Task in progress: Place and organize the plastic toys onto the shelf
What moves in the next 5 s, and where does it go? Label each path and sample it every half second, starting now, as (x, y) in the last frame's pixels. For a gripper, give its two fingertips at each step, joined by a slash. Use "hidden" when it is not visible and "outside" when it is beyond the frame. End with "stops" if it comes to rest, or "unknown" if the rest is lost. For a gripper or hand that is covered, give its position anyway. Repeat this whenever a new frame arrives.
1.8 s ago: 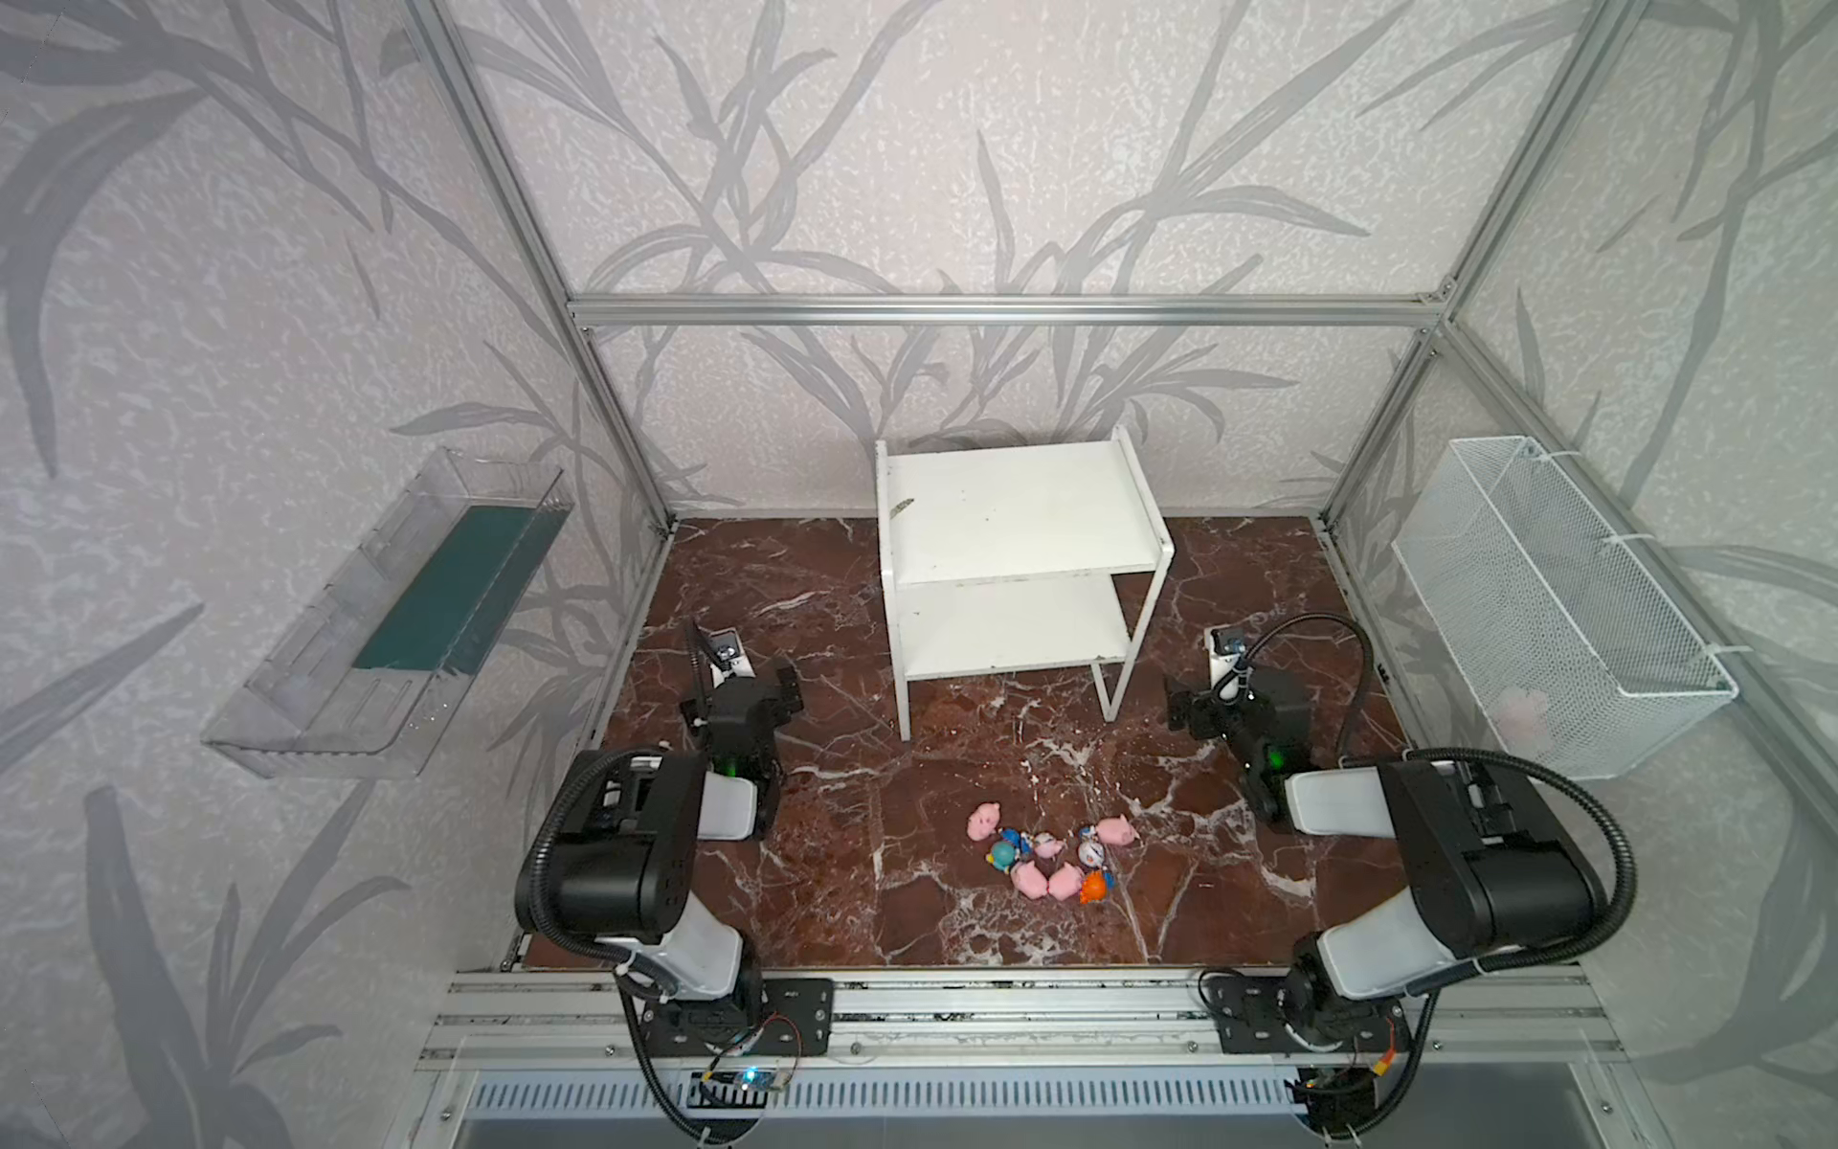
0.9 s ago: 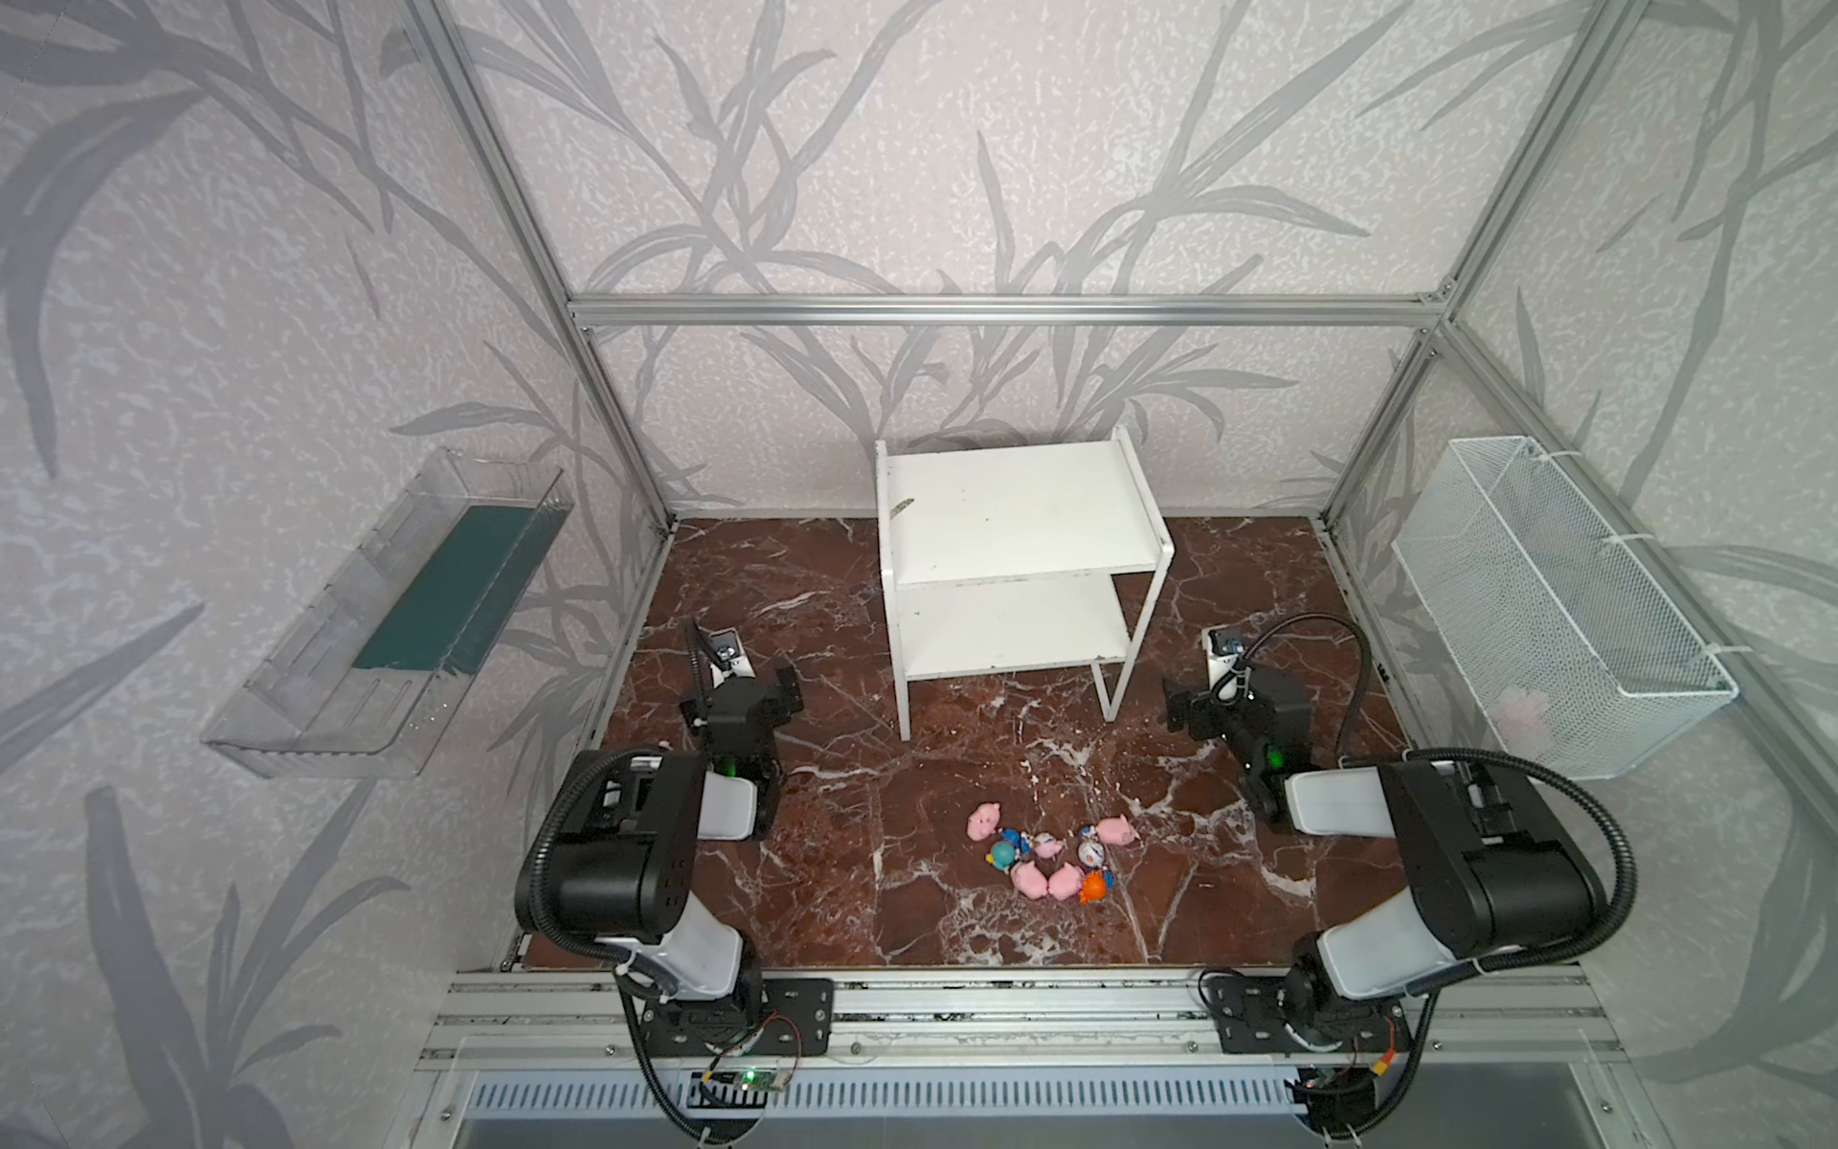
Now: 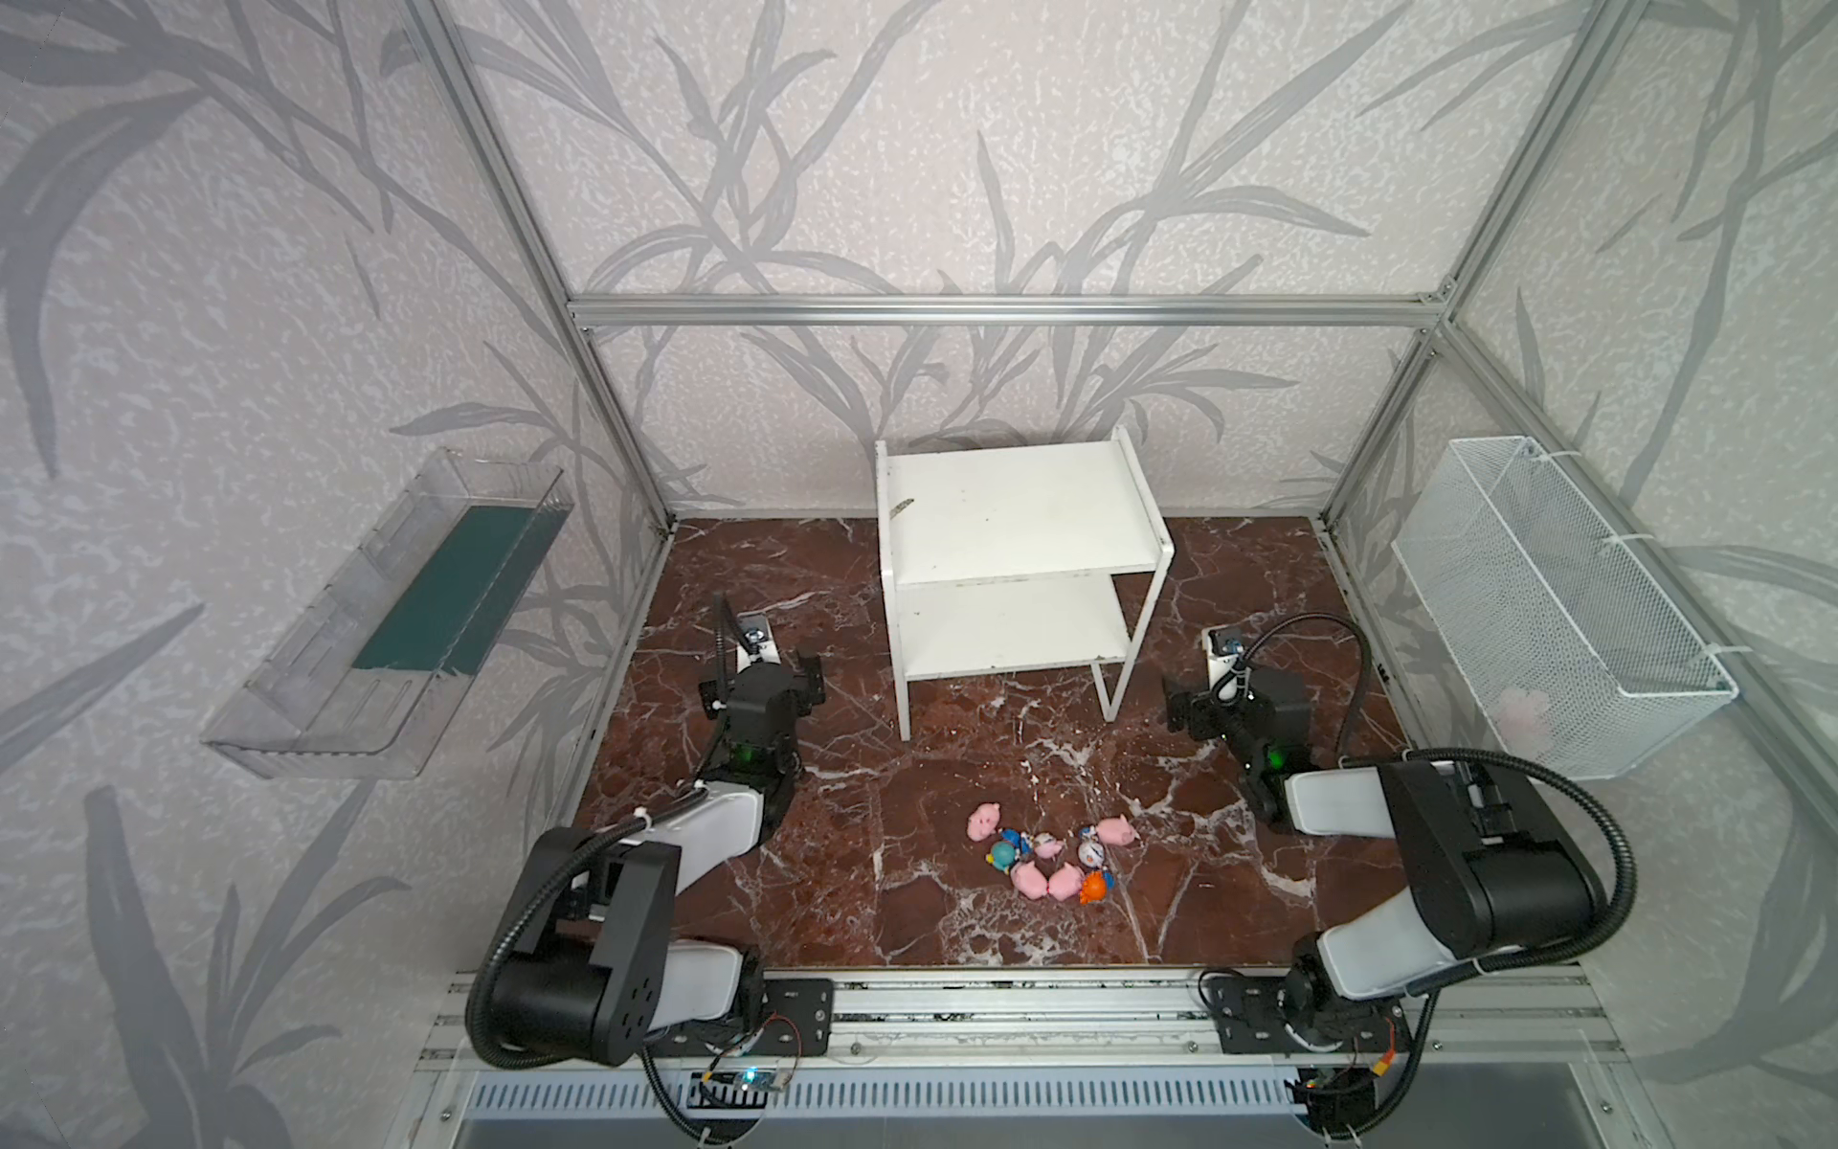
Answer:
orange-hooded cat figurine: (1094, 885) (1094, 885) (1094, 885) (1094, 885) (1094, 885) hidden hidden (1094, 888) (1120, 888) (1141, 899) hidden
robot's left gripper: (725, 647)/(798, 636) (709, 676)/(788, 651) (765, 728)/(843, 716) (851, 765)/(927, 777) (906, 778)/(978, 803) (916, 769)/(988, 795) (925, 776)/(996, 805) (943, 778)/(1013, 811) (946, 775)/(1016, 808) (961, 775)/(1029, 811) (977, 776)/(1044, 815)
robot's right gripper: (1166, 678)/(1231, 664) (1169, 676)/(1236, 663) (1206, 669)/(1283, 677) (1169, 771)/(1247, 767) (1103, 895)/(1171, 861) (1080, 906)/(1150, 877) (1130, 882)/(1200, 873) (1074, 880)/(1137, 863) (1098, 883)/(1166, 872) (1153, 892)/(1223, 889) (1140, 902)/(1194, 894)

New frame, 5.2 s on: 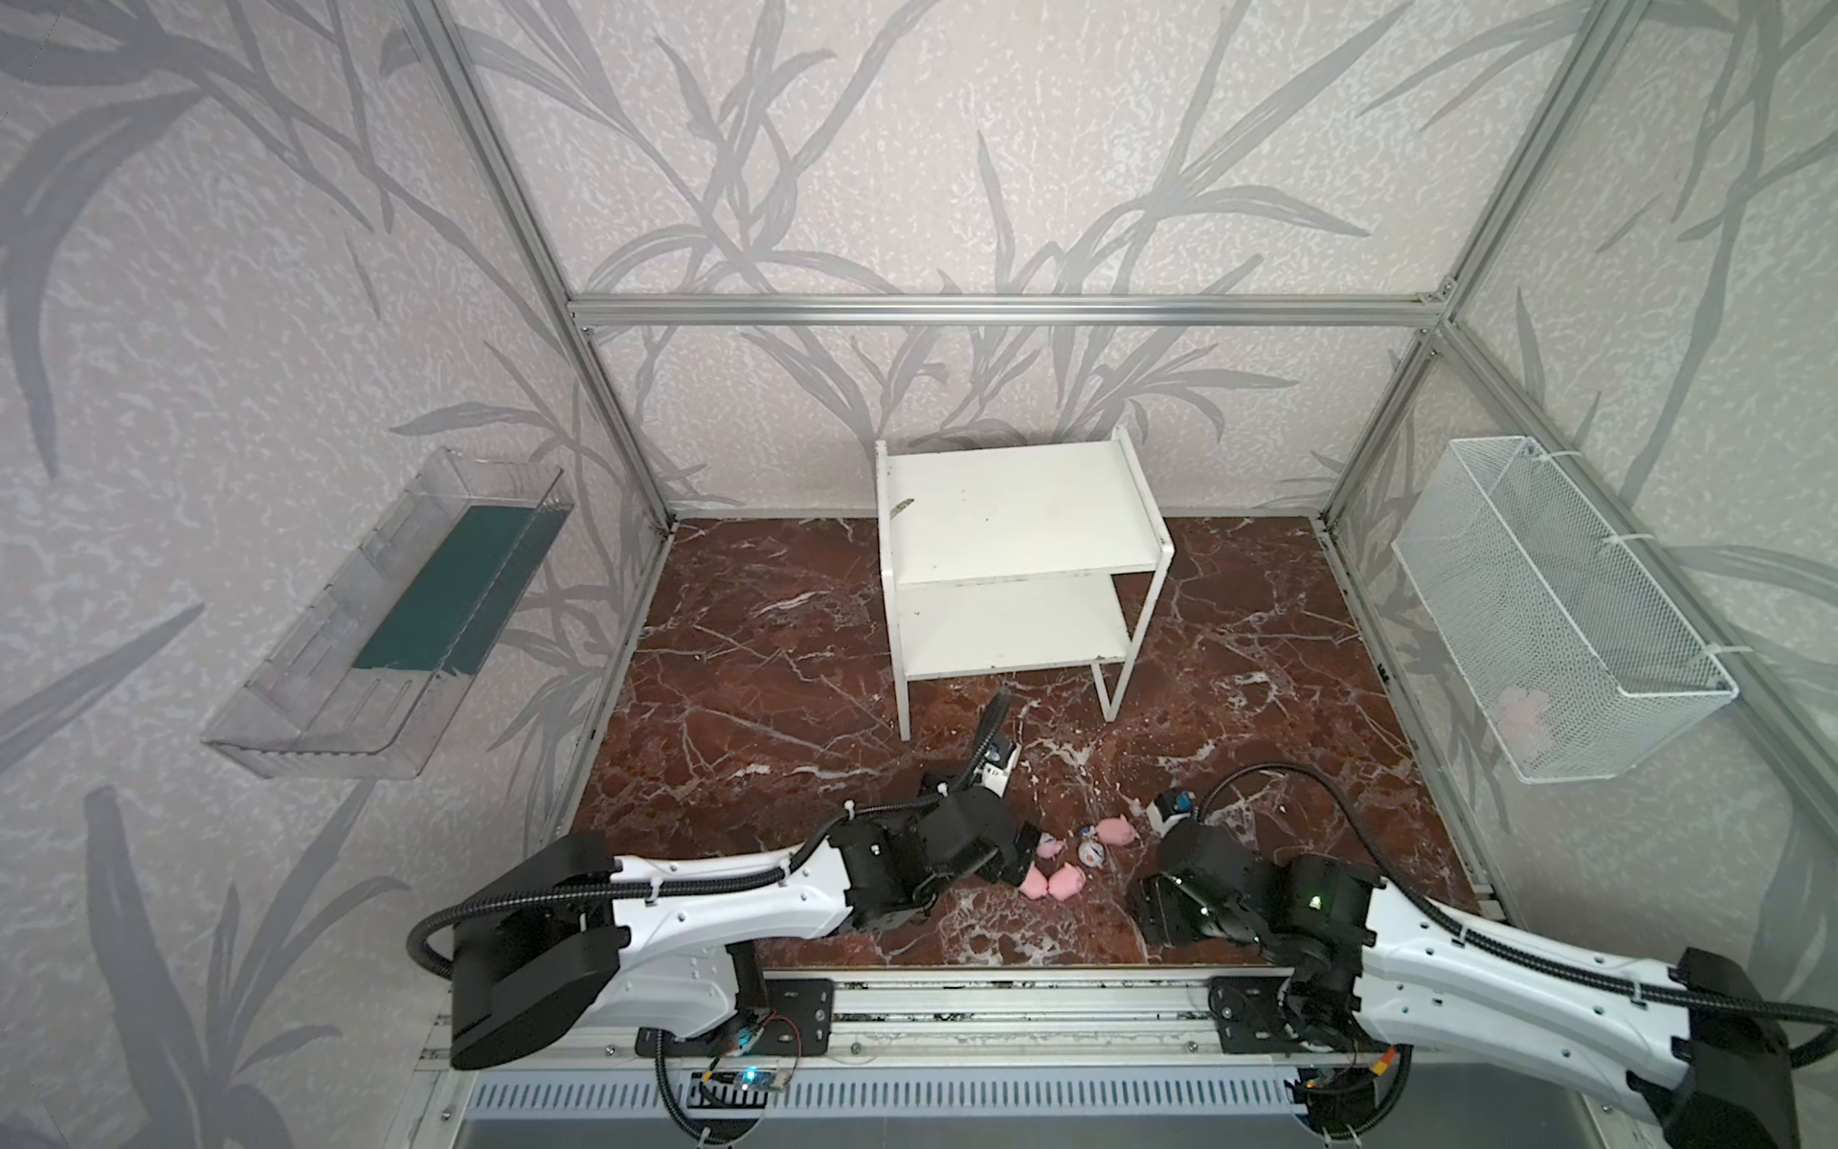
orange-hooded cat figurine: hidden hidden hidden hidden hidden hidden hidden hidden (1067, 824) (1021, 716) (969, 591)
robot's left gripper: (979, 777)/(1046, 817) (981, 776)/(1048, 818) (979, 774)/(1047, 814) (983, 778)/(1050, 821) (985, 775)/(1052, 818) (982, 773)/(1049, 816) (981, 774)/(1049, 818) (1011, 797)/(1070, 851) (1046, 826)/(1087, 899) (939, 754)/(1002, 819) (838, 687)/(922, 738)
robot's right gripper: (1127, 903)/(1176, 892) (1088, 898)/(1138, 877) (1080, 932)/(1118, 905) (1118, 928)/(1158, 908) (1135, 924)/(1180, 919) (1120, 901)/(1158, 898) (1132, 901)/(1152, 898) (1104, 869)/(1119, 860) (1061, 829)/(1069, 810) (1007, 712)/(1012, 686) (955, 575)/(962, 551)

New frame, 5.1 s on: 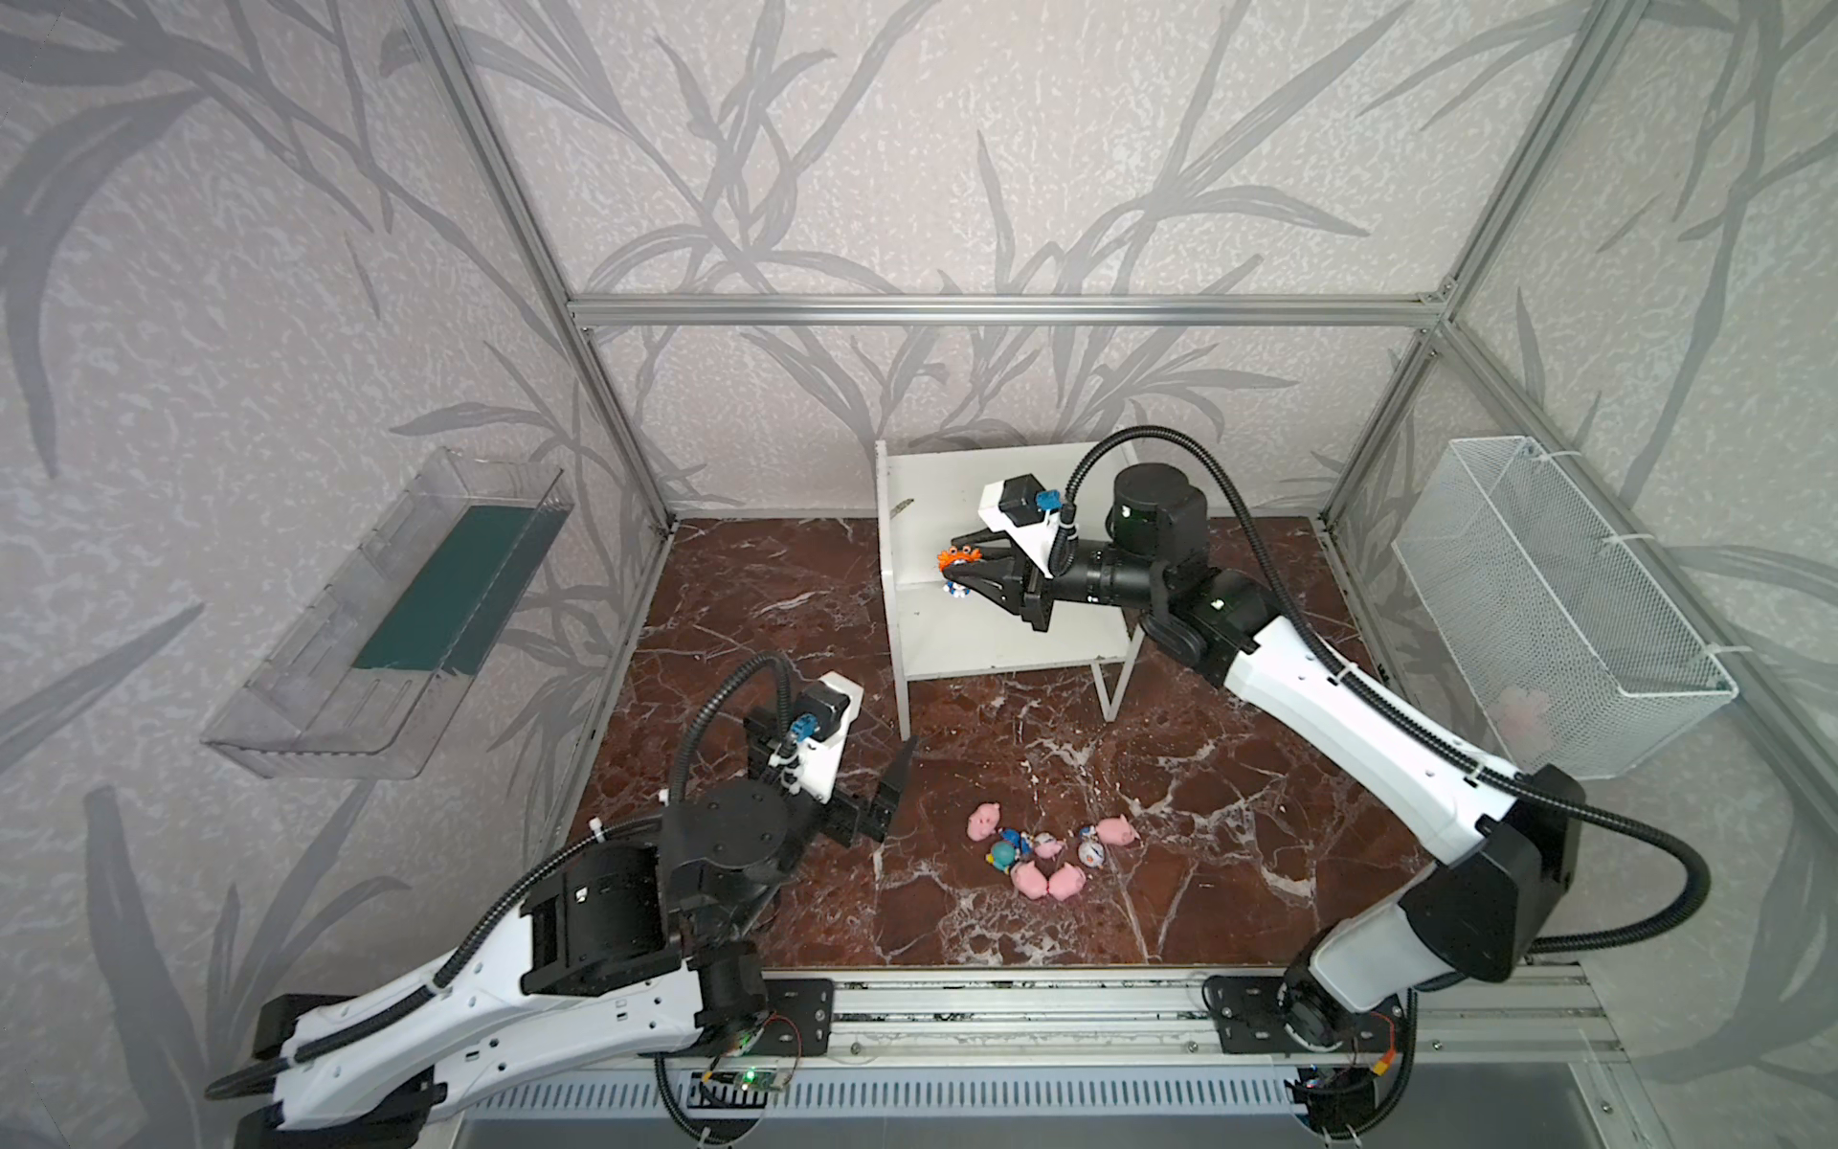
orange-hooded cat figurine: (959, 566) (938, 549) (927, 541) stops
robot's left gripper: (828, 684)/(913, 736) (806, 683)/(892, 737) (812, 692)/(895, 749) (811, 694)/(893, 752) (811, 694)/(894, 752) (821, 701)/(901, 761) (845, 721)/(918, 786) (896, 752)/(962, 816) stops
robot's right gripper: (945, 569)/(951, 546) (926, 542)/(935, 518) (911, 543)/(919, 519) (912, 557)/(924, 521) (918, 566)/(937, 513) (996, 665)/(1023, 588) (1040, 848)/(1057, 789) (1023, 871)/(1033, 853) (997, 889)/(1010, 868) (988, 886)/(1017, 852) (984, 873)/(1016, 838)

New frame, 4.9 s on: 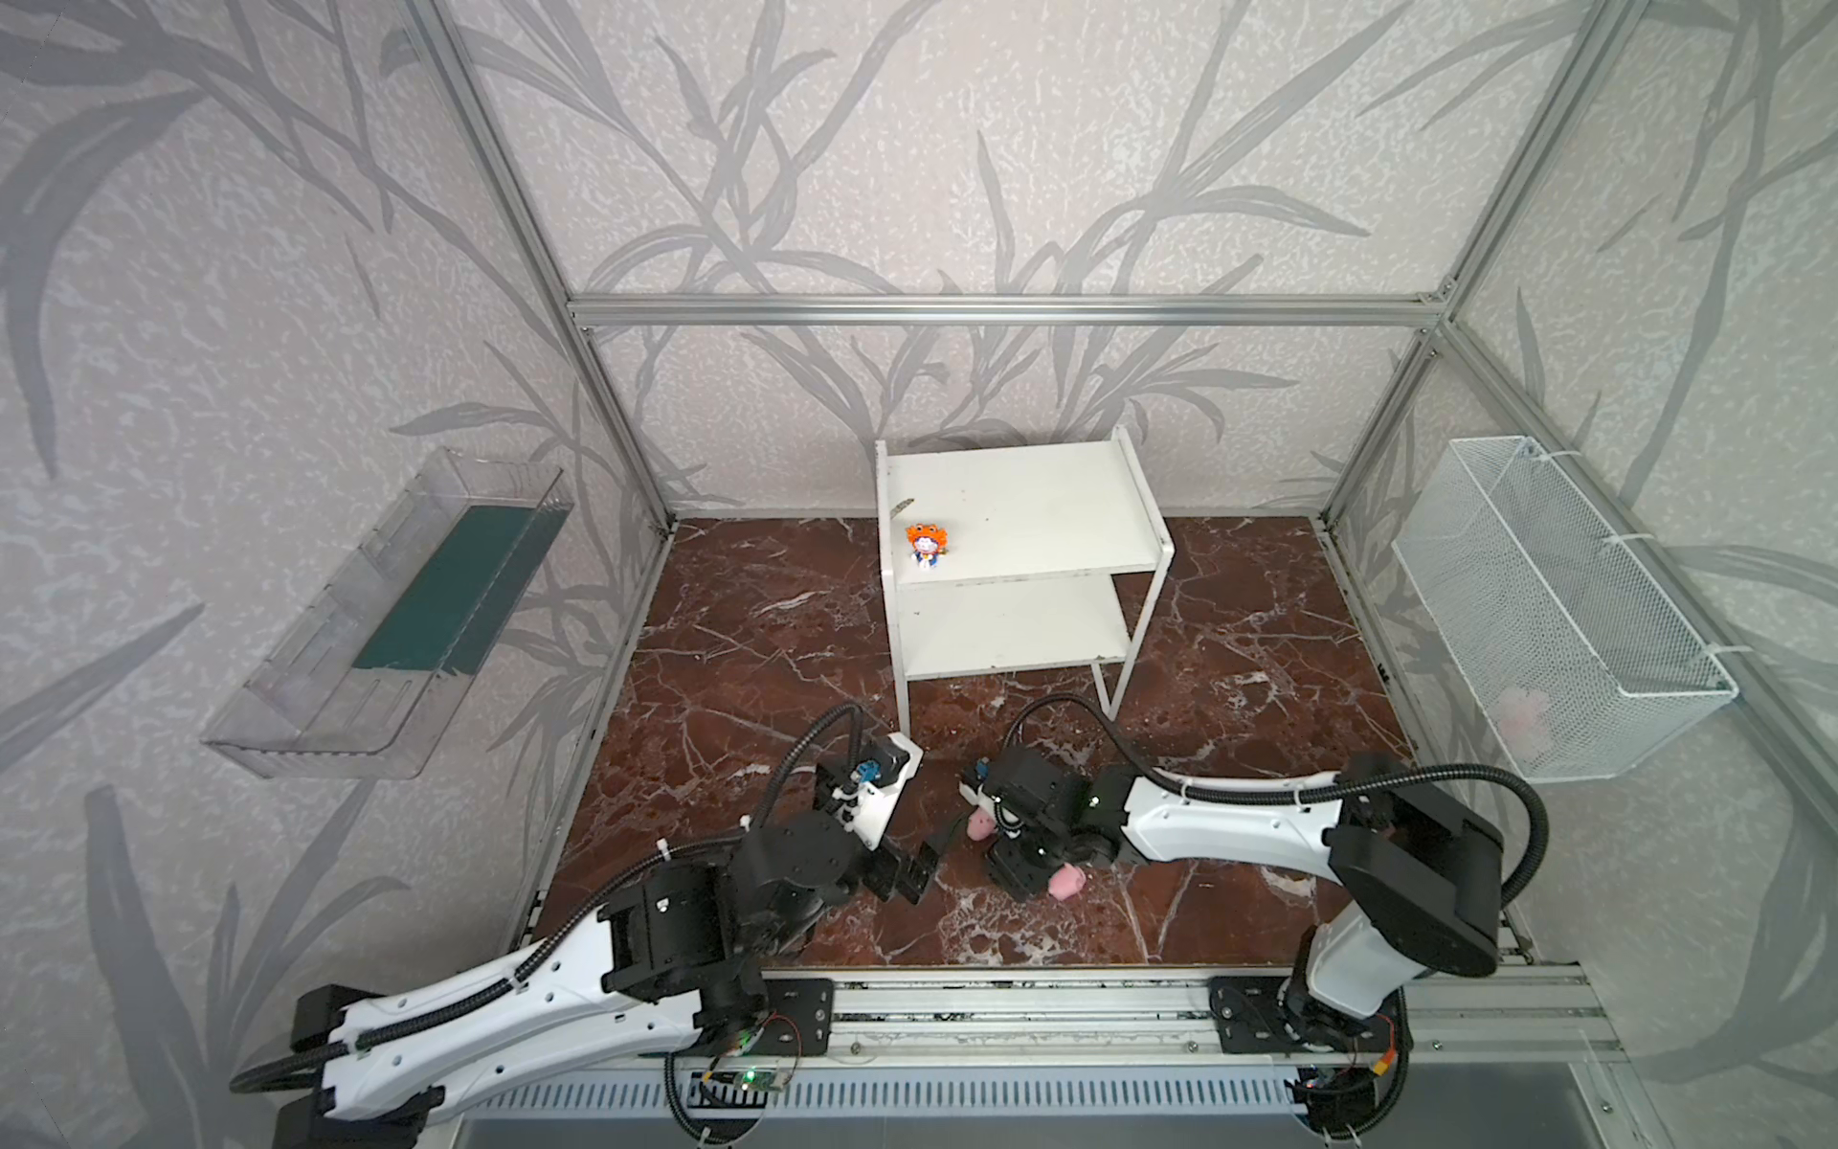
teal-hooded cat figurine: hidden hidden hidden (1044, 845) (1063, 887) (1063, 896) (1062, 900) (1060, 901) (1048, 882) (1027, 848) (1008, 818)
robot's left gripper: (896, 755)/(963, 815) (895, 754)/(962, 814) (900, 755)/(968, 815) (951, 791)/(1000, 863) (1017, 862)/(1033, 940) (1052, 870)/(1058, 938) (1057, 888)/(1059, 932) (1054, 901)/(1055, 923) (1039, 882)/(1043, 903) (1014, 847)/(1022, 863) (993, 825)/(1001, 840)
robot's right gripper: (987, 877)/(1019, 842) (986, 864)/(1008, 840) (998, 862)/(1012, 846) (1035, 868)/(1043, 851) (1053, 907)/(1056, 890) (1051, 915)/(1053, 899) (1053, 919)/(1054, 903) (1056, 922)/(1057, 906) (1055, 880)/(1058, 845) (1055, 851)/(1055, 791) (1018, 828)/(1018, 771)

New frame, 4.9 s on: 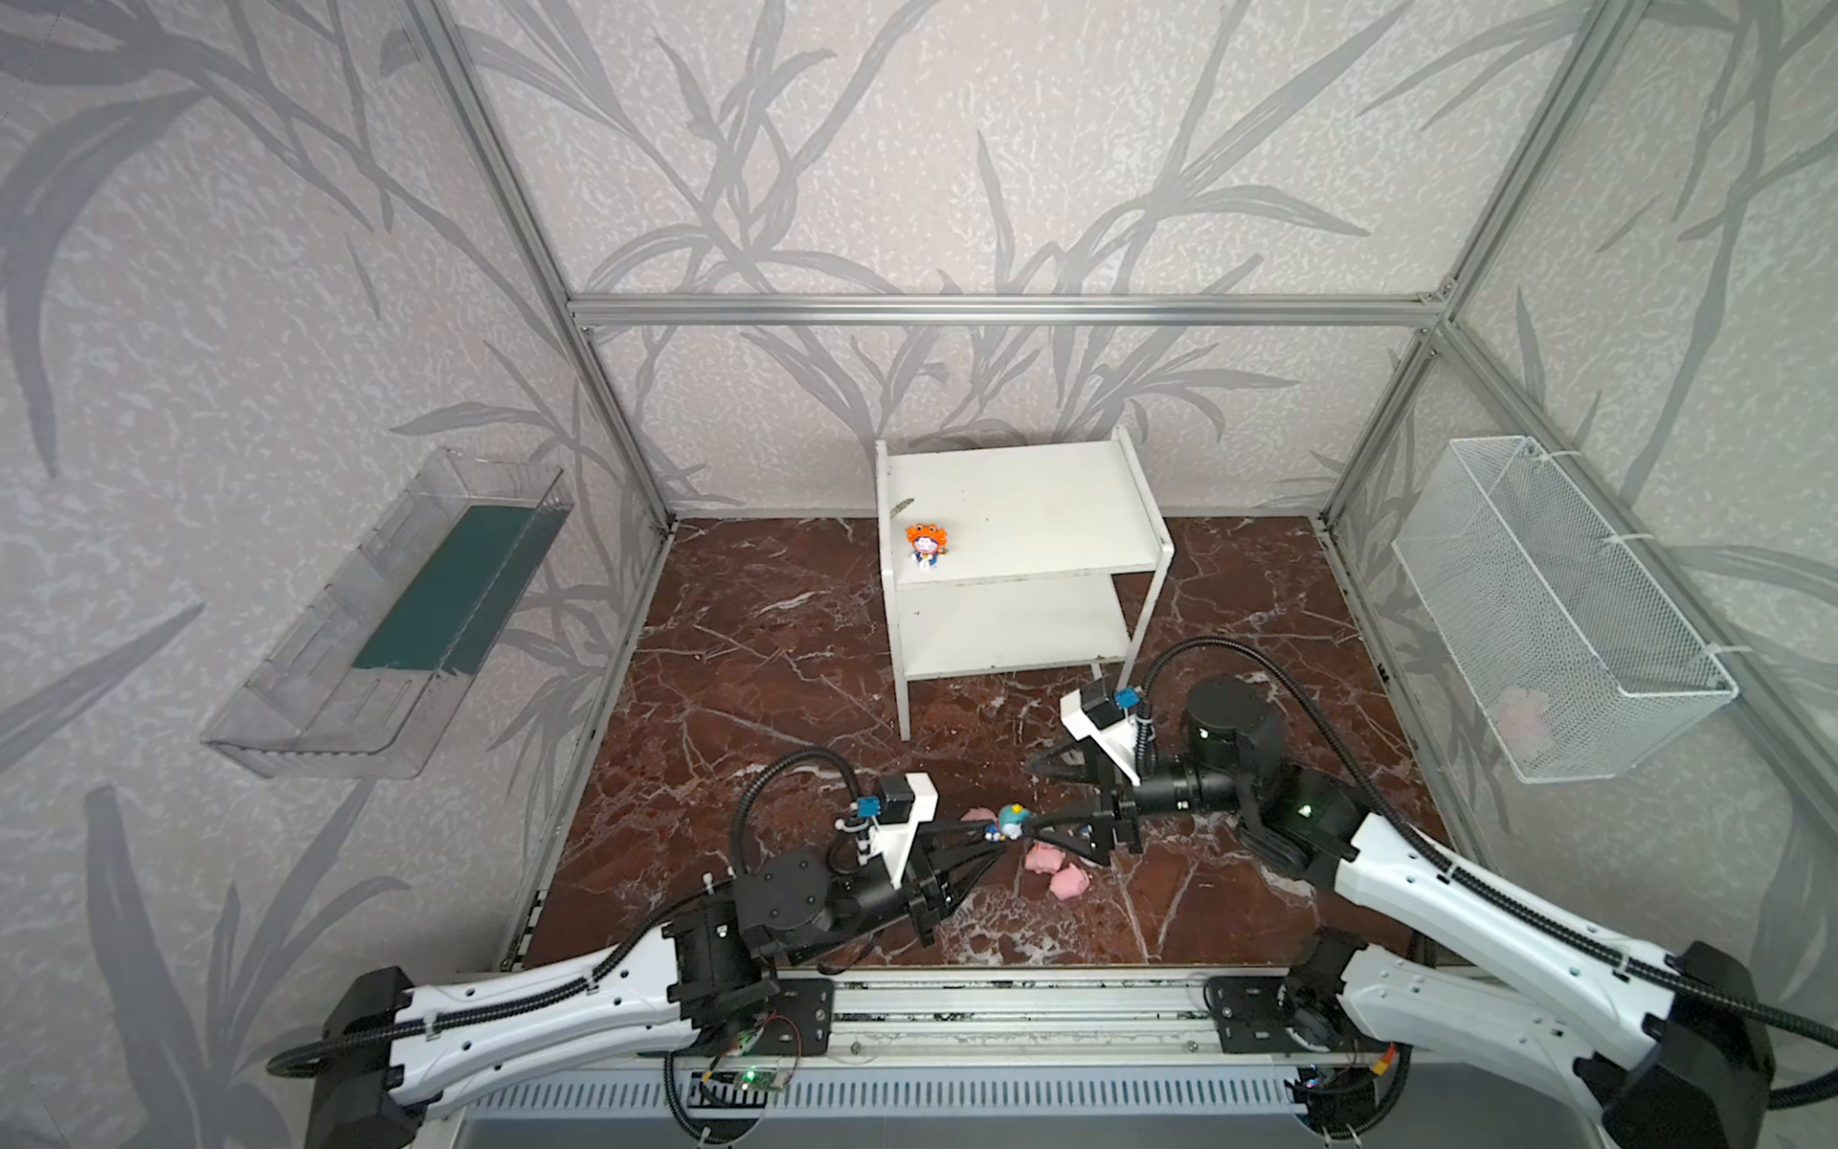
teal-hooded cat figurine: (1011, 822) (997, 805) (987, 797) (980, 791) (974, 786) (979, 732) (999, 601) (981, 568) (974, 546) stops
robot's left gripper: (998, 829)/(1006, 844) (983, 810)/(990, 825) (978, 804)/(985, 818) (973, 801)/(981, 814) (967, 795)/(974, 807) (943, 781)/(963, 815) (905, 718)/(974, 784) (905, 711)/(968, 789) (872, 701)/(941, 777) (870, 673)/(944, 743) (876, 664)/(949, 734)
robot's right gripper: (1024, 830)/(1024, 772) (988, 834)/(984, 795) (982, 817)/(980, 785) (973, 795)/(973, 773) (954, 801)/(955, 774) (948, 764)/(952, 746) (980, 609)/(991, 593) (970, 559)/(982, 545) (965, 553)/(977, 539) stops

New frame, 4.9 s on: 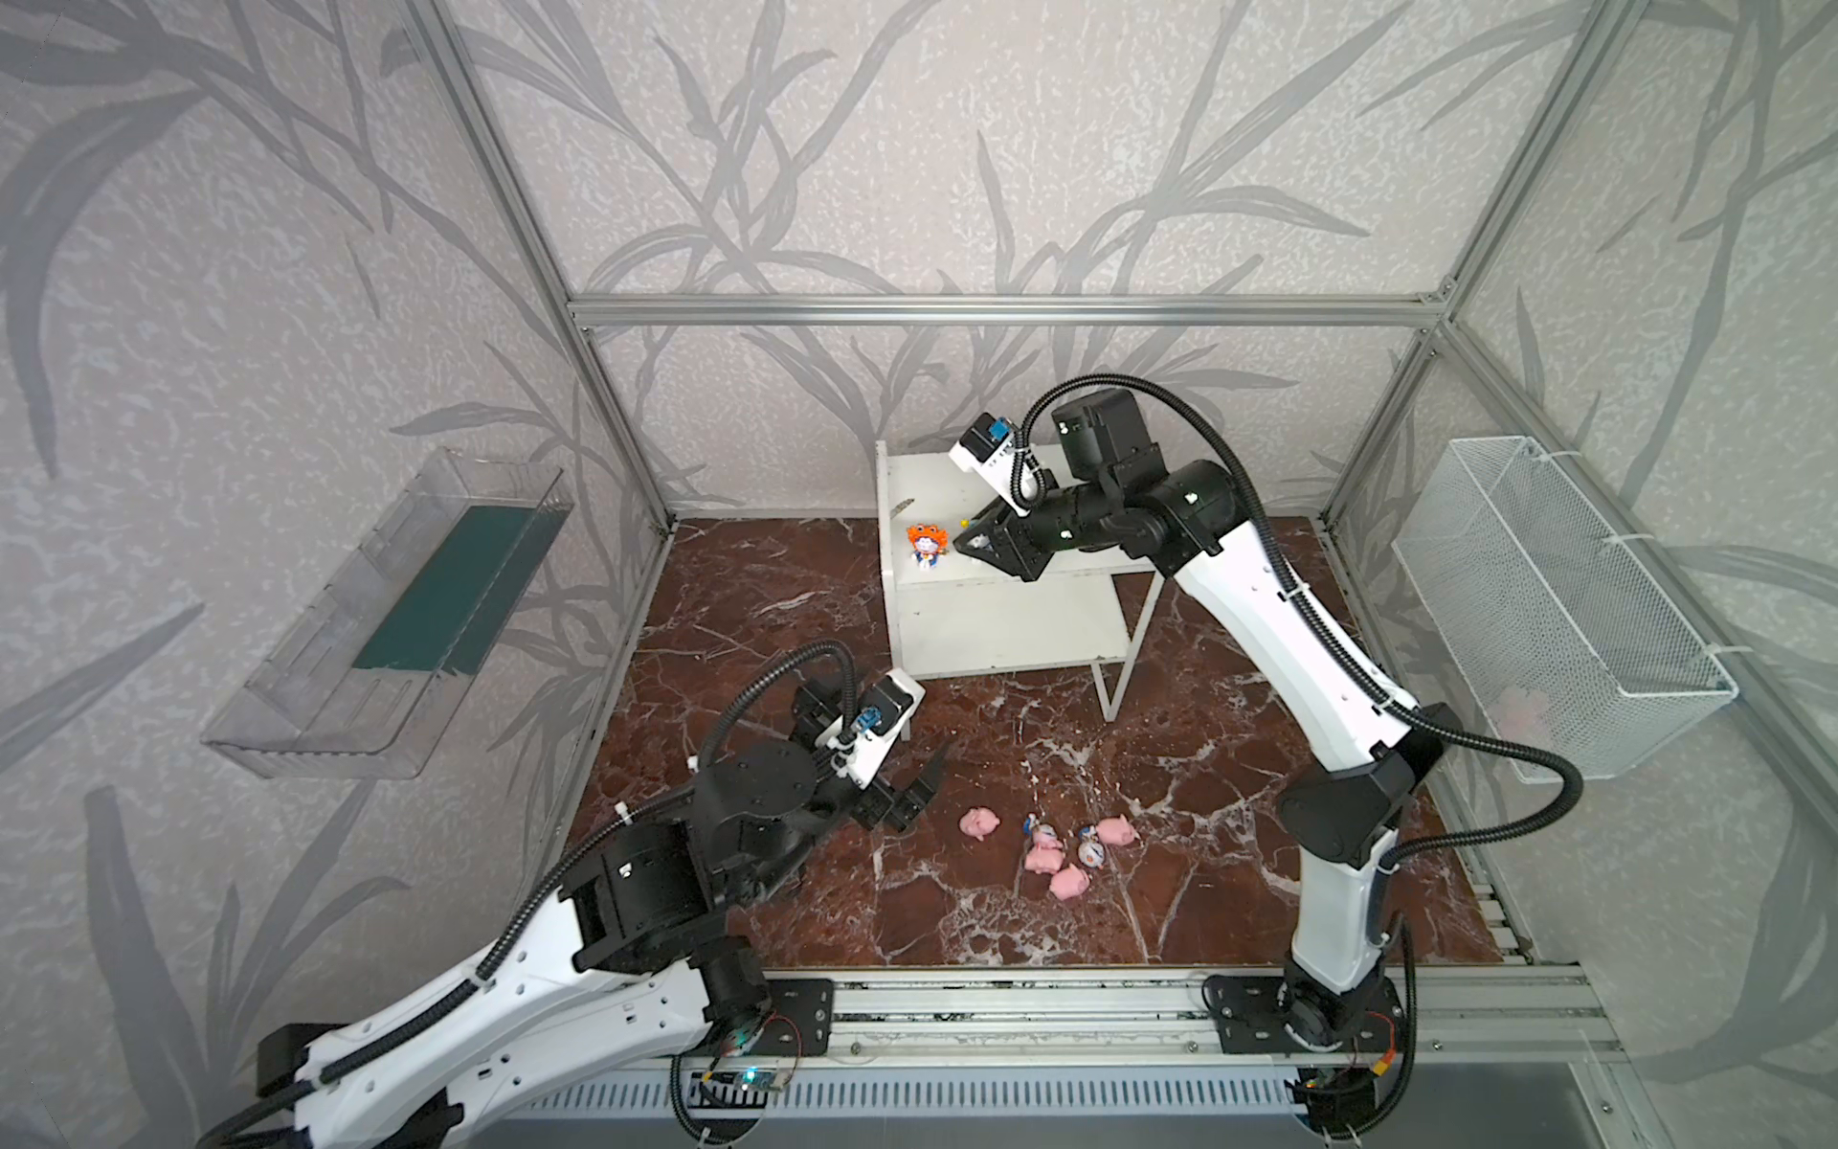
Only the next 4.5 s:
gray-hooded cat figurine: (1091, 850) (1091, 850) (1091, 850) (1091, 850) (1091, 850) (1091, 850) (1080, 846) (1067, 842) (1056, 840) (1050, 848)
robot's left gripper: (874, 664)/(947, 735) (878, 663)/(950, 733) (891, 678)/(960, 748) (938, 741)/(997, 803) (946, 755)/(1004, 810) stops
robot's right gripper: (957, 544)/(969, 529) (962, 539)/(981, 515) (1048, 604)/(1071, 568) (1089, 805)/(1109, 776) (1092, 861)/(1107, 852) (1110, 866)/(1122, 861) (1069, 858)/(1080, 853) (1054, 821)/(1070, 812) (1062, 820)/(1070, 817) (1066, 850)/(1081, 840)

